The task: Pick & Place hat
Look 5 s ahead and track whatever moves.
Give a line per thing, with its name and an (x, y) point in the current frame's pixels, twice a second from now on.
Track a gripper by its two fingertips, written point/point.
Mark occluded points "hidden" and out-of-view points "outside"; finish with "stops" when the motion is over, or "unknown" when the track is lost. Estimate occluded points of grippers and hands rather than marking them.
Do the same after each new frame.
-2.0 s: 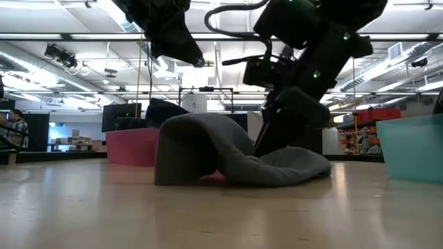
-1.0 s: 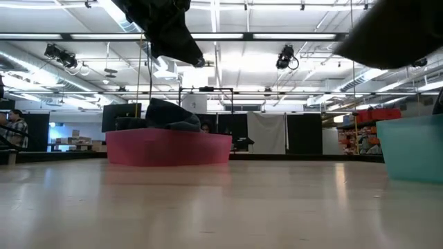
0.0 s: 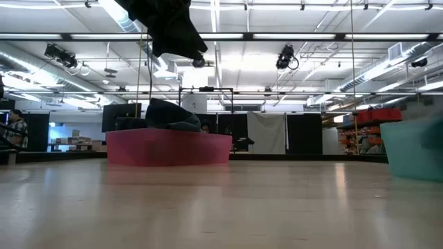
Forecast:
teal plastic bin: (420, 149) (429, 149) stops
robot's left gripper: (202, 58)/(206, 50) (202, 58)/(206, 50) (197, 48)/(201, 42) outside (139, 20)/(138, 14) (158, 28)/(153, 20) (172, 41)/(169, 35) (156, 50)/(154, 45) (146, 50)/(142, 45) (143, 61)/(138, 55) (144, 77)/(138, 70)
robot's right gripper: outside outside outside outside outside outside (351, 32)/(349, 34) (339, 58)/(338, 60) (339, 85)/(338, 86) (337, 76)/(337, 77) (337, 76)/(337, 77)

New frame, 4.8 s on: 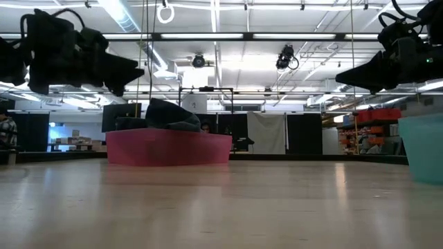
robot's left gripper: (144, 68)/(138, 62) (144, 77)/(138, 71) (136, 49)/(129, 42) outside outside outside outside outside stops

